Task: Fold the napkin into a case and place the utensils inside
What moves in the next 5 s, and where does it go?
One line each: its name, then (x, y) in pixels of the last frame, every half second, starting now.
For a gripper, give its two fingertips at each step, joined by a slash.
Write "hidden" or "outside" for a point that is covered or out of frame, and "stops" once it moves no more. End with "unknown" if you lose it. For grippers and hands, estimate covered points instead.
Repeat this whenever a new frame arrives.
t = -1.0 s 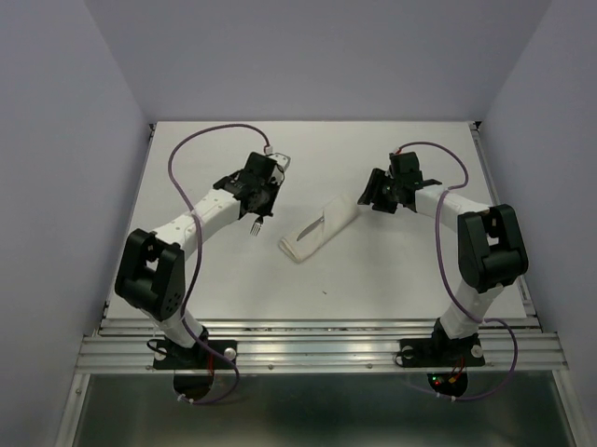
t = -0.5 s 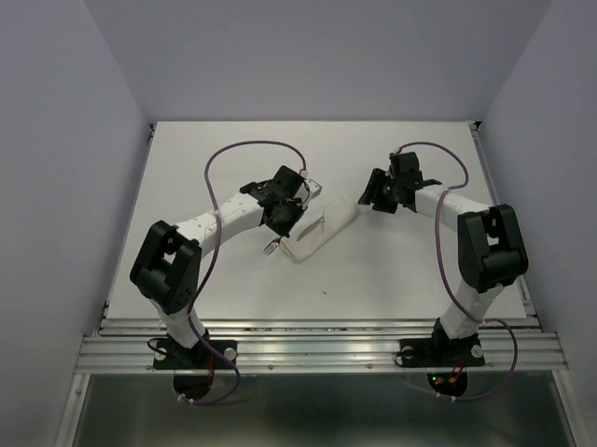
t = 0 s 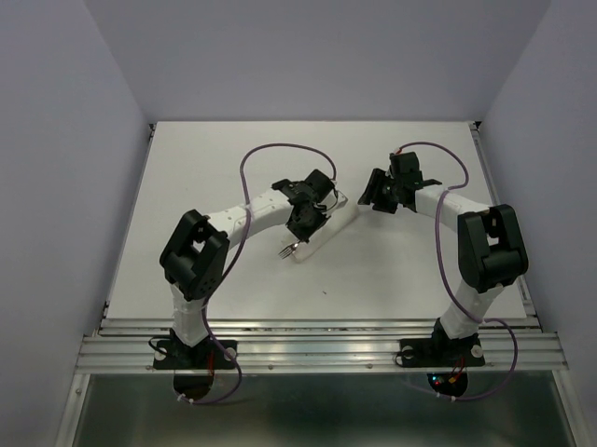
silver fork: (304, 240) (305, 240) (307, 239) (304, 240) (302, 240) (304, 239) (307, 237) (310, 237) (313, 237) (315, 236) (317, 233)
robot's left gripper: (304, 240)/(304, 240) (300, 241)/(300, 241) (307, 241)/(307, 241) (303, 244)/(303, 244) (301, 243)/(301, 243) (299, 247)/(299, 247) (307, 241)/(307, 241) (313, 240)/(313, 240) (316, 241)/(316, 241) (317, 239)/(317, 239) (319, 237)/(319, 237)
robot's right gripper: (358, 202)/(371, 207) (358, 202)/(371, 207) (358, 202)/(371, 207) (358, 202)/(371, 207) (358, 202)/(371, 207) (358, 202)/(371, 207) (358, 202)/(371, 207) (358, 206)/(365, 209) (359, 202)/(362, 203) (365, 193)/(370, 196) (358, 195)/(358, 195)

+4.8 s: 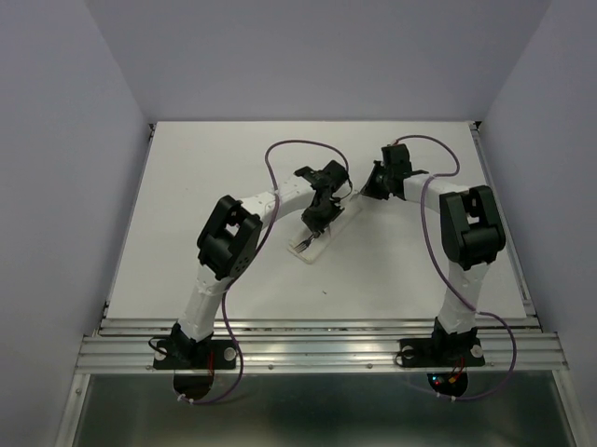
silver fork: (316, 234) (319, 232) (322, 229) (325, 228) (328, 227) stops
robot's left gripper: (318, 237)/(318, 237) (321, 235)/(321, 235) (326, 233)/(326, 233) (328, 233)/(328, 233) (332, 229)/(332, 229) (333, 228)/(333, 228) (329, 226)/(333, 228) (316, 217)/(323, 221) (287, 238)/(294, 240) (294, 242)/(300, 243) (291, 243)/(298, 245)
robot's right gripper: (361, 192)/(361, 192) (356, 197)/(356, 197) (355, 197)/(355, 197) (354, 198)/(354, 198) (354, 199)/(354, 199) (354, 199)/(354, 199) (353, 199)/(353, 199) (359, 197)/(361, 198) (343, 201)/(345, 202) (329, 216)/(331, 216) (355, 172)/(382, 183)

